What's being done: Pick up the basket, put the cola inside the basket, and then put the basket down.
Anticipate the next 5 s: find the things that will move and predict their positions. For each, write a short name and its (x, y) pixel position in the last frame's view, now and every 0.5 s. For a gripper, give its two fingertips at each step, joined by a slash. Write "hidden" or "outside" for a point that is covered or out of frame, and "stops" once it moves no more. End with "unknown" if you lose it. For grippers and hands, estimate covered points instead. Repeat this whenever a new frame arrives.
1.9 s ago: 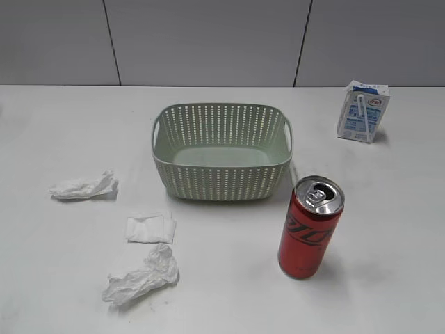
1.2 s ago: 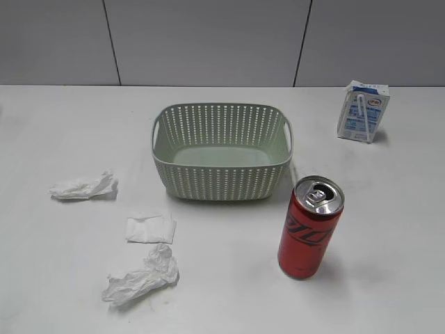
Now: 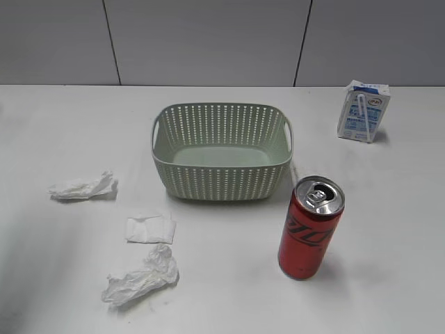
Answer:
green plastic basket: (222, 152) (222, 152) (222, 152) (222, 152) (224, 152) (227, 154) (213, 137) (184, 157) (180, 178) (172, 167) (172, 168)
robot's left gripper: outside (84, 90)/(122, 90) (135, 127)/(169, 131) (146, 149)/(176, 152) (152, 149)/(177, 150) (169, 153)/(169, 153) (149, 140)/(149, 140) (110, 154)/(110, 154) (118, 175)/(118, 175) (109, 169)/(109, 169) (109, 169)/(109, 169)
robot's right gripper: outside outside outside outside outside outside outside outside outside (382, 158)/(436, 145) (299, 193)/(352, 185)

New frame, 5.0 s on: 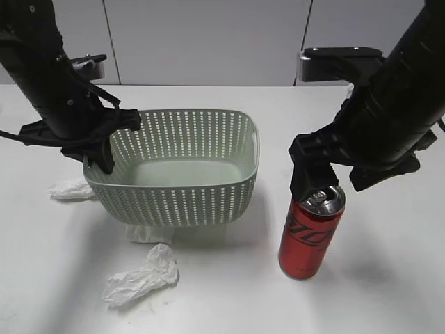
green plastic basket: (172, 168) (172, 167) (174, 166) (183, 168) (202, 161) (219, 160) (223, 165) (223, 168) (227, 161) (228, 151) (229, 146)
red cola can: (310, 228) (310, 228) (314, 218) (322, 148) (298, 103) (257, 110) (236, 138) (232, 147) (233, 140) (231, 131) (231, 126)
robot's left gripper: (109, 169)/(109, 169) (110, 169)/(110, 169) (110, 168)/(110, 168) (111, 167)/(111, 167) (144, 157)/(144, 157) (156, 153)/(156, 153) (163, 158)/(163, 158) (163, 161)/(163, 161) (168, 153)/(168, 153) (169, 146)/(169, 146) (165, 149)/(181, 147)
robot's right gripper: (300, 192)/(353, 184) (291, 198)/(343, 193) (293, 220)/(333, 216) (310, 207)/(348, 197) (278, 26)/(316, 17) (236, 102)/(264, 88) (218, 127)/(242, 112) (213, 112)/(245, 93) (342, 13)/(380, 11) (438, 25)/outside outside

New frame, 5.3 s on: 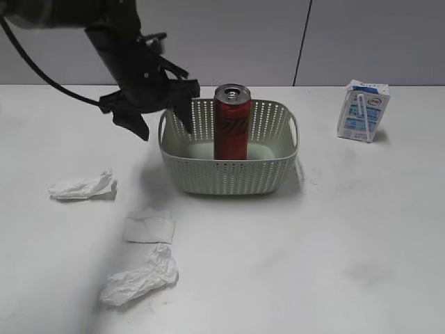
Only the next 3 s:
robot's left gripper: (152, 137)/(190, 132) (52, 85)/(97, 81) outside/(9, 37) outside outside stops

